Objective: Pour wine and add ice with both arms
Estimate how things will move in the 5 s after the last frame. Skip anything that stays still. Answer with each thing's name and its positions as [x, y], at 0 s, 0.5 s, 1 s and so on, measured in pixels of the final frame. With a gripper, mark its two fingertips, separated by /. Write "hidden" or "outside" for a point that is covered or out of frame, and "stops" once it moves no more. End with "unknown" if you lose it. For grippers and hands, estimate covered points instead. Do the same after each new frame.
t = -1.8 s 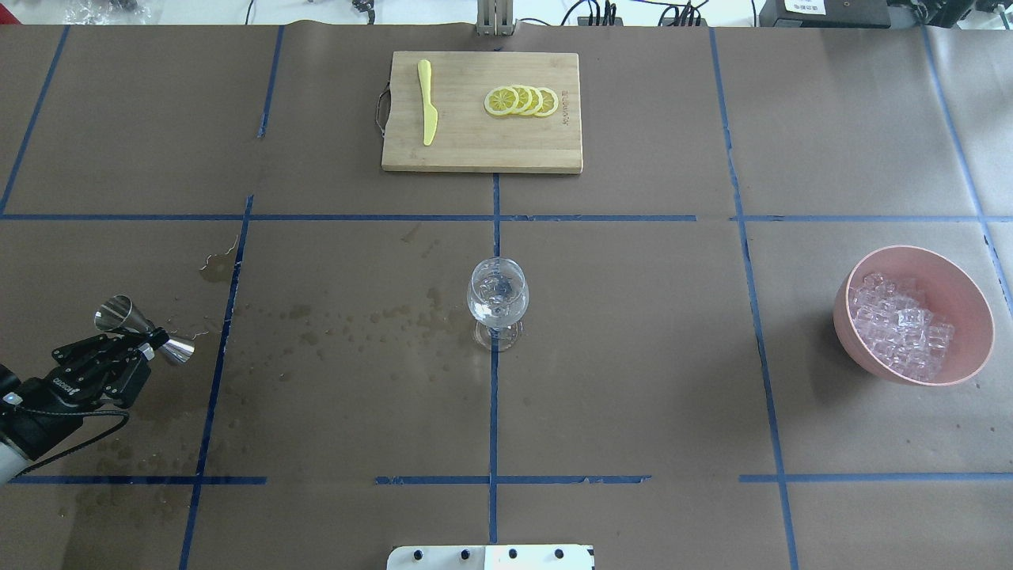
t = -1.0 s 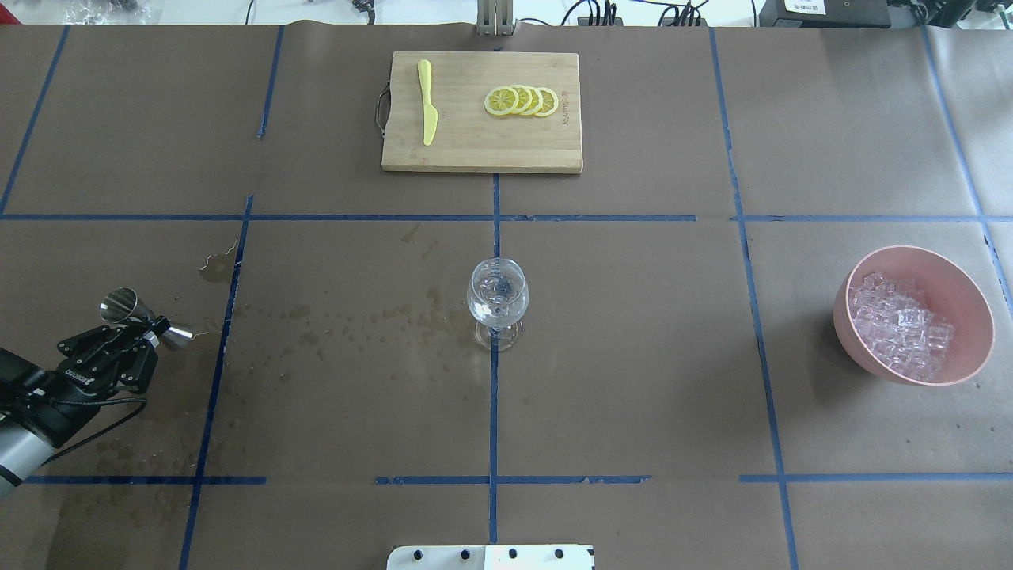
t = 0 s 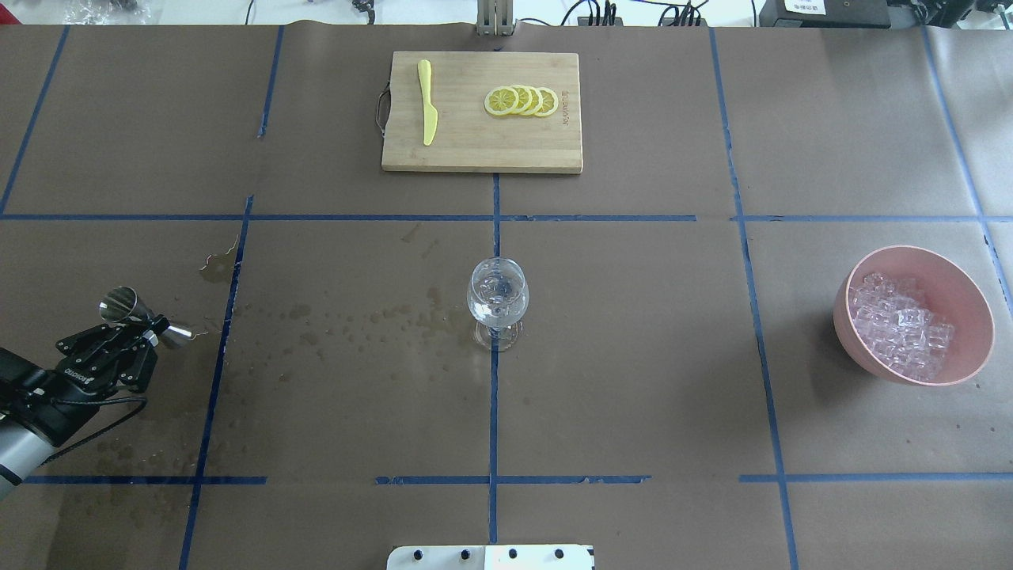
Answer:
steel jigger: [147, 320] [143, 319] [139, 318] [137, 315] [140, 312] [150, 315] [159, 319] [166, 324] [171, 330] stops
robot's left gripper: [155, 313]/[166, 318] [152, 314]/[164, 319] [149, 313]/[160, 318] [140, 305]/[153, 310] [150, 306]/[163, 311] [159, 307]/[171, 313] [164, 312]/[177, 317] [175, 318]/[187, 323] [179, 324]/[191, 329] [182, 328]/[195, 334] [162, 325]/[207, 346]

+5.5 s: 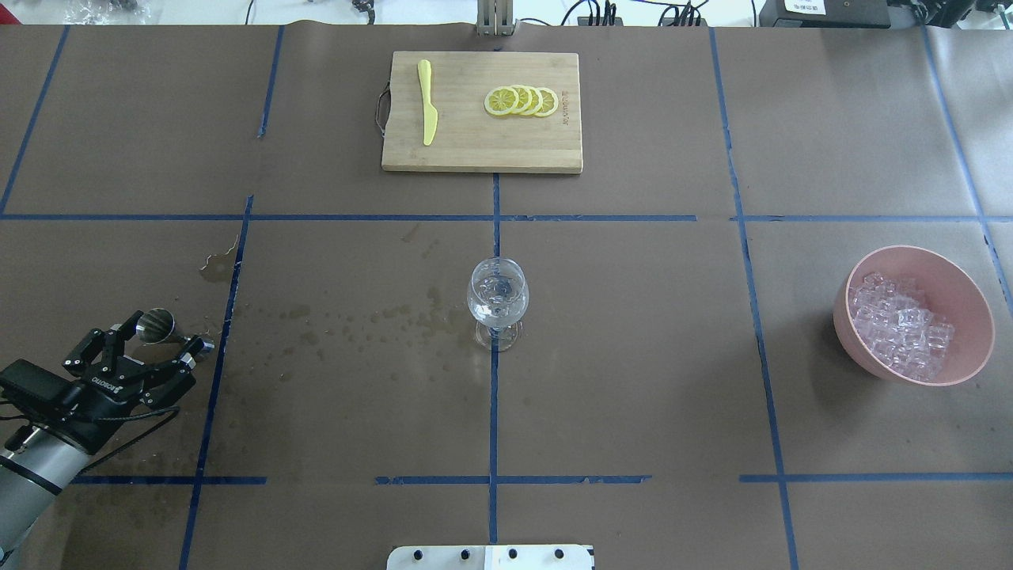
robot's left gripper: [148, 315]/[201, 338] [120, 285]/[176, 309] [77, 204]/[138, 233] outside/[47, 112] outside outside outside outside outside outside outside
robot's right gripper: outside outside outside outside outside outside outside outside [925, 297]/[980, 285] [893, 316]/[939, 316] [901, 327]/[936, 328]

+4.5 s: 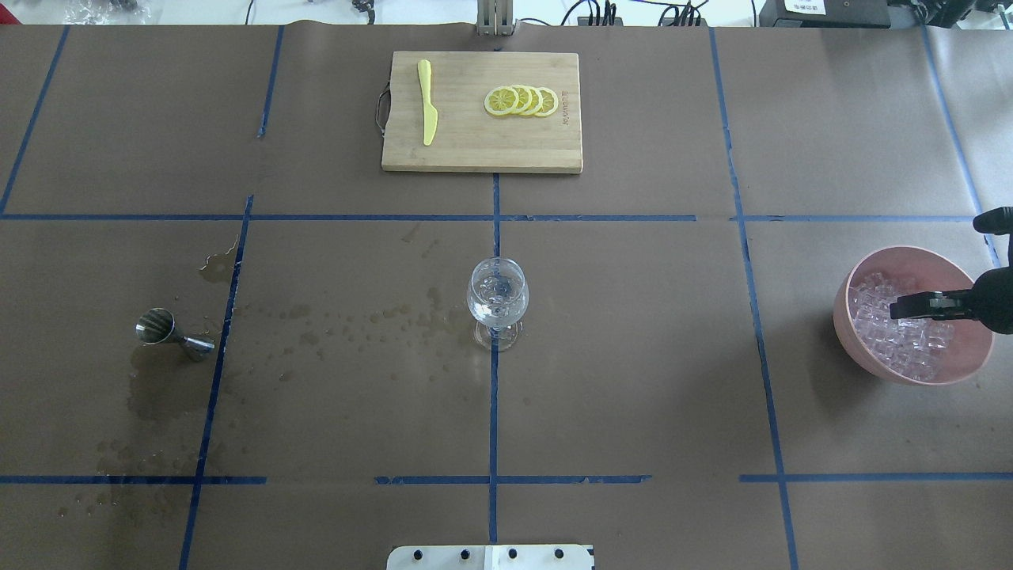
clear ice cube: [909, 318] [909, 318] [900, 310] [891, 302] [813, 263] [678, 250] hidden hidden hidden hidden [497, 296]
robot's right gripper: [893, 316]/[939, 316] [901, 327]/[936, 328] [905, 328]/[924, 328] [890, 315]/[908, 314] [812, 275]/[831, 274] [681, 256]/[703, 255] [562, 284]/[584, 282] [483, 282]/[505, 282] [483, 281]/[505, 280] [465, 287]/[524, 284] [490, 272]/[567, 266]

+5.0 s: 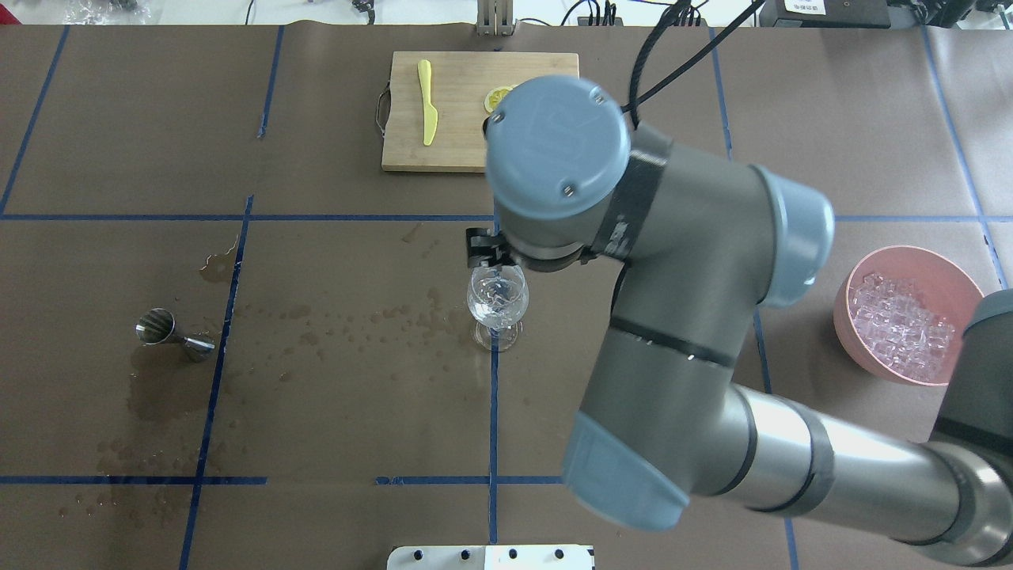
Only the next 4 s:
robot's right gripper: [502, 265]/[579, 258] [698, 166]/[772, 146] [912, 119]/[977, 91] outside outside outside outside outside outside

